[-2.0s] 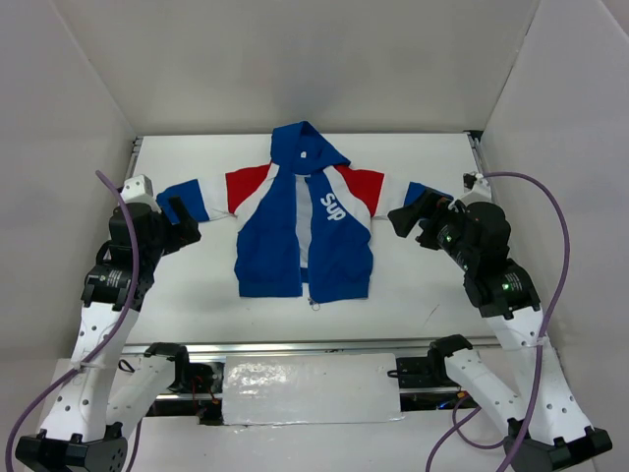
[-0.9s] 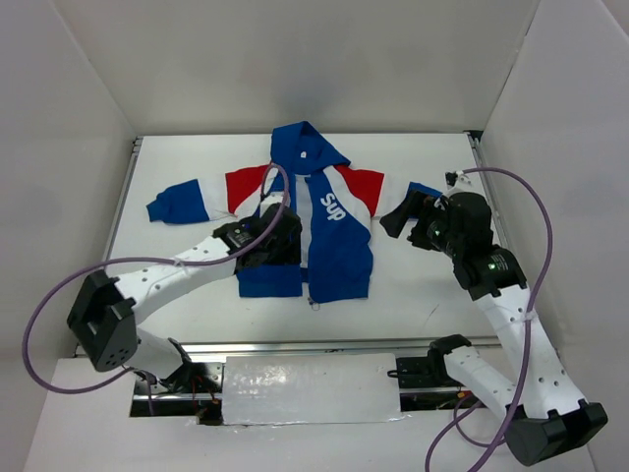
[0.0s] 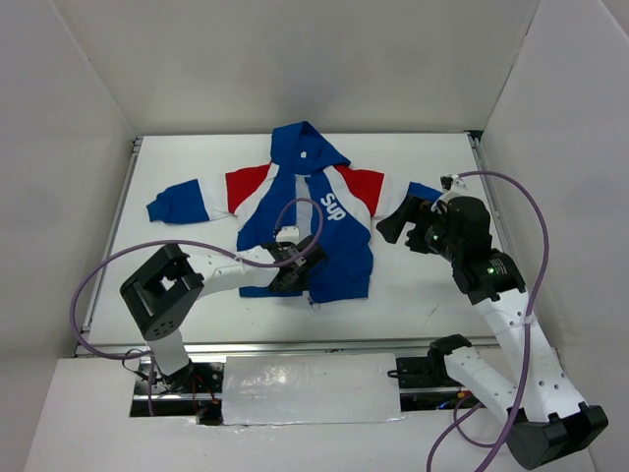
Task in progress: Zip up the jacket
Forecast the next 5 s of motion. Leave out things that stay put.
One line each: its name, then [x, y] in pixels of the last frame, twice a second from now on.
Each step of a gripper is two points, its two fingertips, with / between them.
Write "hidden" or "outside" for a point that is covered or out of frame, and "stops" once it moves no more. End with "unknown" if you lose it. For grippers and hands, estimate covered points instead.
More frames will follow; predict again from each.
robot's left gripper: [279, 287]/[299, 285] [281, 289]/[302, 288] [287, 289]/[295, 288] [299, 290]/[311, 289] [299, 290]/[315, 289] [296, 290]/[311, 289] [297, 287]/[310, 287] [311, 287]/[311, 287] [312, 293]/[312, 293] [308, 291]/[308, 291] [299, 287]/[299, 287]
robot's right gripper: [378, 225]/[406, 233] [376, 227]/[404, 235] [375, 230]/[402, 237] [373, 231]/[401, 238] [373, 231]/[400, 238] [373, 231]/[400, 238] [372, 232]/[399, 238] [371, 232]/[398, 238] [345, 258]/[364, 261] [312, 278]/[324, 279] [337, 278]/[337, 278]

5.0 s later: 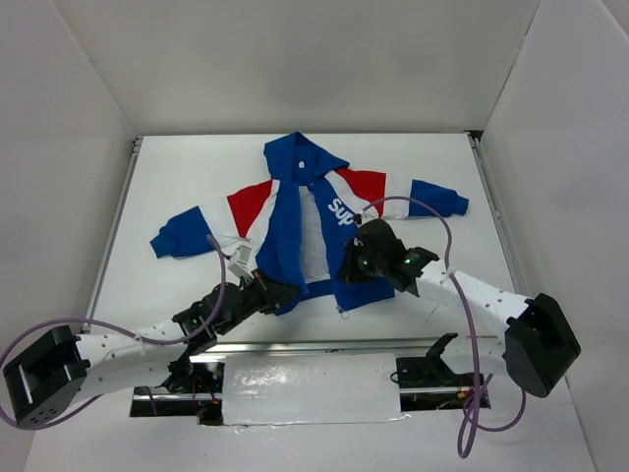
robot's left gripper: [299, 287]/[299, 287] [291, 290]/[291, 290] [290, 292]/[290, 292] [288, 293]/[288, 293] [282, 293]/[282, 293] [279, 294]/[279, 294] [276, 292]/[276, 292] [268, 288]/[268, 288] [270, 290]/[270, 290] stops
robot's right gripper: [337, 278]/[337, 278] [347, 301]/[347, 301] [341, 319]/[341, 319] [318, 321]/[321, 321] [346, 299]/[349, 299] [349, 307]/[349, 307] [324, 312]/[324, 312] [311, 312]/[311, 312] [309, 319]/[309, 319] [312, 311]/[312, 311] [322, 318]/[322, 318]

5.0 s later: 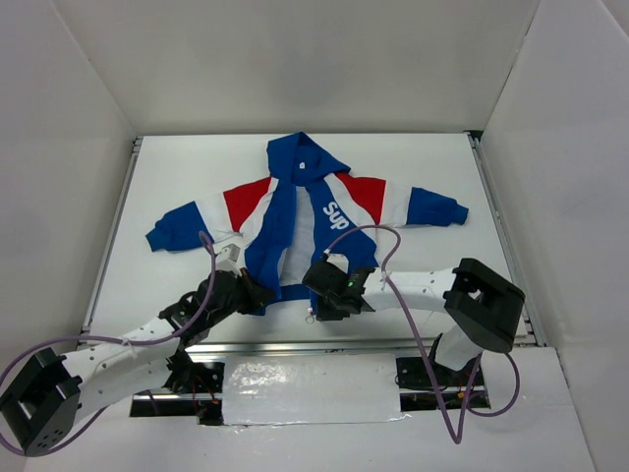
robot's right gripper: [322, 318]/[322, 318] [309, 323]/[309, 323] [309, 315]/[329, 310] [322, 311]/[340, 302] [318, 308]/[334, 299] [317, 309]/[332, 300] [315, 314]/[329, 306] [314, 310]/[324, 305] [316, 306]/[316, 306] [299, 317]/[304, 316] [297, 317]/[304, 315]

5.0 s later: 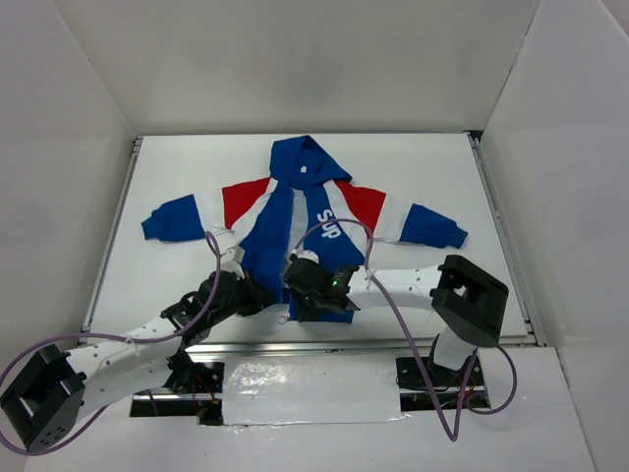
robot's right gripper: [297, 318]/[303, 316] [290, 313]/[301, 309] [292, 315]/[302, 310] [291, 314]/[292, 313] [300, 318]/[300, 318] [303, 315]/[303, 315] [302, 319]/[302, 319] [326, 300]/[326, 300] [332, 291]/[332, 291] [320, 313]/[320, 313] [325, 297]/[325, 297]

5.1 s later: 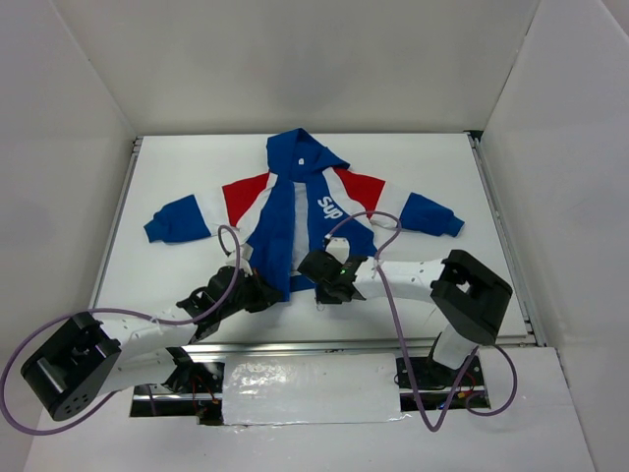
robot's right gripper: [327, 298]/[327, 298] [321, 301]/[321, 301] [312, 317]/[312, 317] [291, 314]/[313, 310] [317, 291]/[329, 287] [314, 296]/[326, 289] [309, 309]/[320, 301] [305, 308]/[316, 301] [302, 301]/[316, 296] stops

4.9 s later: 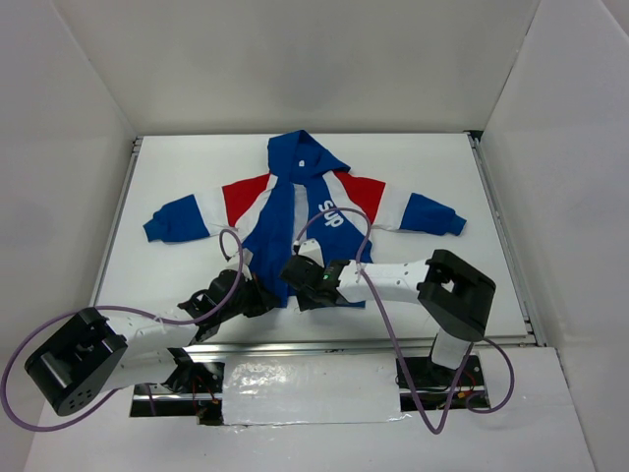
robot's left gripper: [279, 300]/[279, 300] [280, 300]/[280, 300] [280, 300]/[280, 300] [291, 295]/[291, 295] [301, 282]/[301, 282] [296, 276]/[296, 276] stops
robot's right gripper: [305, 302]/[319, 298] [304, 302]/[316, 299] [308, 301]/[308, 301] [312, 308]/[312, 308] [314, 289]/[314, 289] [319, 286]/[319, 286] [319, 287]/[319, 287] [318, 286]/[318, 286] stops

